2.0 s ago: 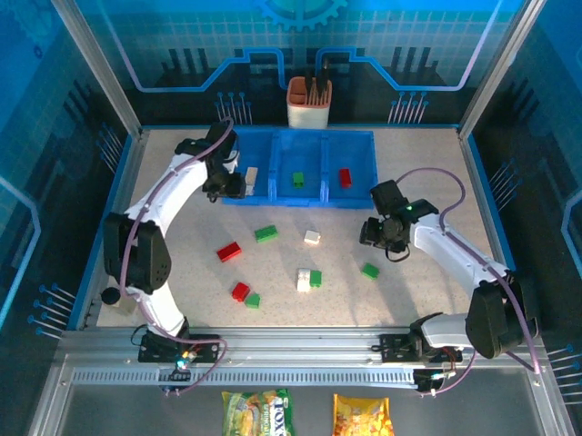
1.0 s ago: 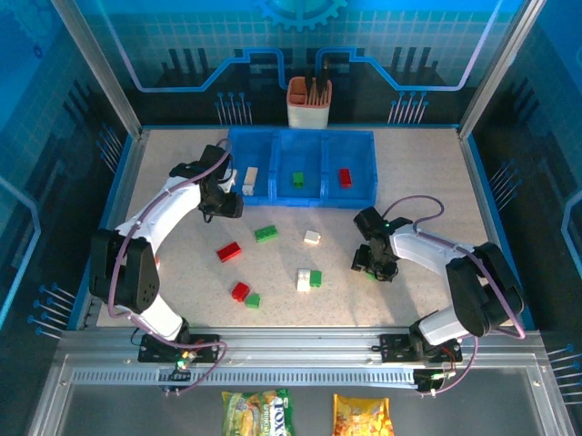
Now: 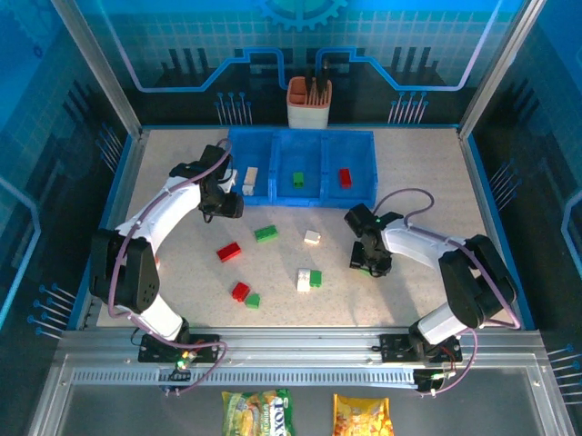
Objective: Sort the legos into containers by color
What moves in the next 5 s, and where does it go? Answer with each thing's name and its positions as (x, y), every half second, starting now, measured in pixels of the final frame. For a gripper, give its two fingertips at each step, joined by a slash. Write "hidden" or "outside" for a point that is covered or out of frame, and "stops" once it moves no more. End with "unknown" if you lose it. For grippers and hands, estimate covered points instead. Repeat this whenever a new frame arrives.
small green lego brick: (366, 267) hidden hidden hidden hidden hidden (299, 192) (299, 192) hidden (299, 192) (299, 192)
robot's left gripper: (222, 211)/(237, 213) (222, 209)/(237, 210) (223, 209)/(237, 210) (223, 209)/(238, 211) (223, 209)/(238, 211) (223, 209)/(238, 211) (223, 209)/(238, 211) (224, 210)/(238, 211) (224, 210)/(239, 211) (223, 210)/(237, 211) (178, 194)/(193, 189)
robot's right gripper: (359, 267)/(374, 271) (330, 234)/(346, 235) (299, 204)/(315, 203) (286, 188)/(301, 187) (292, 194)/(306, 193) (292, 194)/(307, 193) (291, 194)/(307, 193) (290, 190)/(307, 189) (296, 219)/(313, 216) (284, 256)/(300, 250) (241, 285)/(256, 274)

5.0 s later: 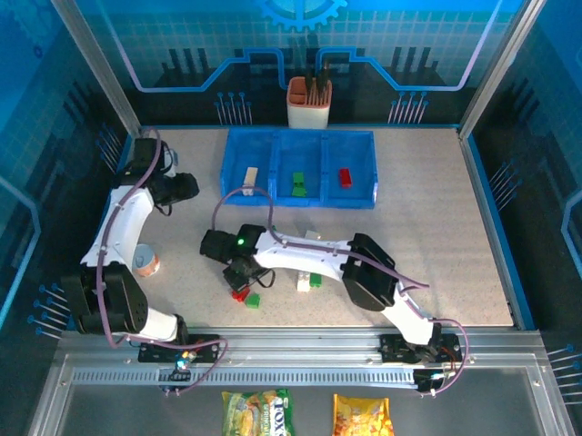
small red lego brick: (240, 292) (240, 292) (240, 292) (240, 292) (252, 280) (290, 255) (324, 228) (340, 202) (345, 189) stops
robot's left gripper: (179, 194)/(193, 189) (179, 194)/(193, 189) (181, 194)/(195, 189) (182, 194)/(196, 188) (182, 194)/(196, 188) (182, 194)/(196, 188) (183, 194)/(197, 189) (183, 194)/(197, 189) (183, 194)/(197, 189) (183, 194)/(197, 189) (196, 197)/(211, 193)
robot's right gripper: (242, 284)/(256, 273) (234, 299)/(248, 284) (237, 300)/(251, 286) (238, 301)/(249, 290) (241, 292)/(252, 283) (284, 260)/(297, 254) (319, 237)/(333, 233) (331, 202)/(346, 200) (336, 190)/(351, 188) (340, 191)/(354, 190) (339, 196)/(353, 196)

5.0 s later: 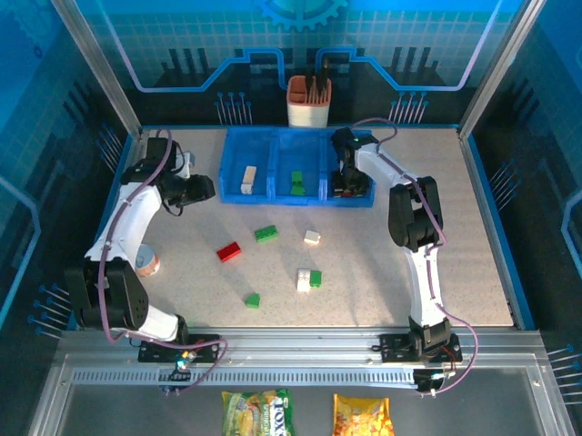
robot's left gripper: (196, 197)/(211, 193) (215, 208)/(230, 205) (218, 233)/(235, 230) (215, 247)/(242, 239) (218, 261)/(244, 250) (222, 260)/(243, 251) (222, 259)/(242, 250) (241, 236)/(262, 230) (288, 209)/(307, 216) (318, 181)/(332, 199) (336, 164)/(355, 175)
robot's right gripper: (339, 197)/(353, 196) (339, 205)/(356, 204) (340, 194)/(358, 194) (345, 201)/(363, 200) (346, 201)/(364, 199) (345, 203)/(363, 200) (345, 203)/(363, 200) (353, 209)/(371, 207) (377, 217)/(396, 217) (391, 214)/(411, 215) (396, 218)/(416, 219)

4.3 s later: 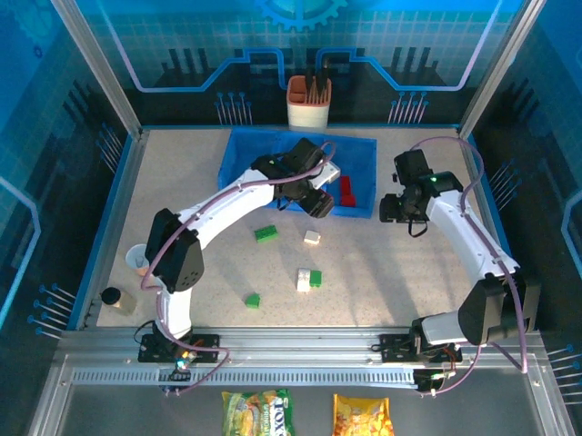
robot's left gripper: (309, 193)/(325, 208) (335, 166)/(351, 182) (334, 171)/(354, 177) (339, 180)/(360, 183) (337, 184)/(359, 186) (337, 183)/(360, 185) (345, 172)/(367, 175) (315, 190)/(338, 195) (246, 200)/(269, 198) (212, 205)/(234, 198) (204, 214)/(227, 208)
robot's right gripper: (387, 215)/(406, 216) (395, 217)/(414, 218) (396, 221)/(416, 222) (397, 226)/(417, 227) (397, 230)/(417, 232) (394, 229)/(413, 231) (385, 228)/(404, 230) (358, 226)/(376, 226) (322, 226)/(339, 223) (282, 226)/(299, 221) (261, 233)/(284, 227)

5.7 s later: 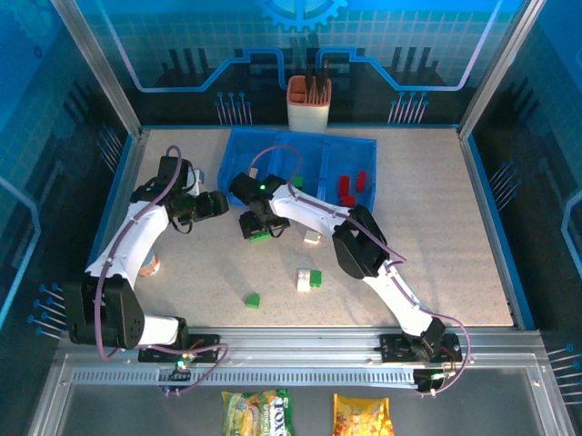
small red lego brick: (347, 201) (347, 201) (347, 201) hidden hidden hidden hidden hidden hidden hidden (363, 193)
long red lego brick: (361, 181) (361, 181) (361, 181) (361, 181) (361, 181) (363, 179) (368, 175) stops
long green lego brick: (261, 234) (260, 235) (265, 230) (276, 218) (288, 206) (301, 198) (308, 195) (312, 194) hidden hidden hidden
blue three-compartment tray: (298, 172) (298, 172) (298, 172) (298, 172) (298, 172) (301, 171) (308, 171) stops
long white lego brick: (250, 177) (250, 177) (250, 177) (250, 177) (250, 177) (252, 178) (259, 181) stops
small white lego brick: hidden hidden hidden hidden (246, 190) (248, 191) (256, 195) stops
green lego brick: (297, 183) (297, 183) (297, 183) hidden hidden hidden hidden hidden hidden hidden (310, 182)
red lego brick: (344, 185) (344, 185) (344, 185) (344, 185) (344, 185) hidden hidden hidden hidden hidden (356, 180)
robot's right gripper: (252, 234)/(277, 227) (247, 236)/(273, 229) (252, 240)/(272, 234) (252, 234)/(271, 228) (269, 211)/(289, 207) (293, 202)/(312, 200) (305, 195)/(325, 195) (301, 198)/(322, 198) (301, 194)/(323, 195) (301, 211)/(323, 211) (299, 228)/(320, 231)

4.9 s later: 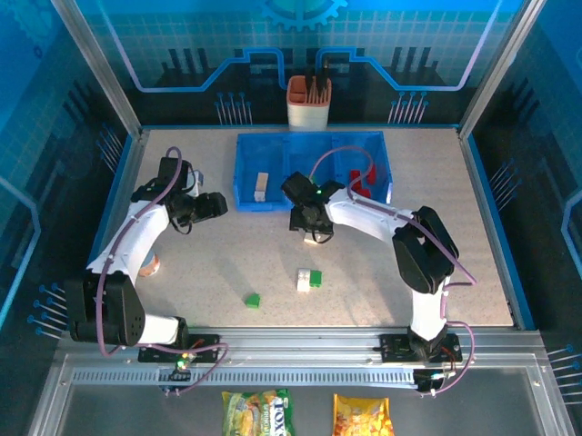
robot's left gripper: (200, 216)/(222, 209) (200, 216)/(223, 209) (200, 216)/(223, 209) (200, 216)/(223, 209) (200, 216)/(223, 209) (200, 216)/(223, 209) (200, 216)/(223, 209) (200, 215)/(222, 209) (200, 215)/(222, 209) (201, 215)/(223, 209) (212, 220)/(234, 215)
robot's right gripper: (299, 225)/(321, 227) (297, 235)/(319, 238) (301, 237)/(319, 240) (297, 241)/(316, 240) (299, 242)/(313, 241) (280, 230)/(295, 229) (257, 208)/(271, 207) (258, 197)/(272, 196) (261, 198)/(277, 196) (261, 199)/(279, 197) (263, 200)/(283, 198)

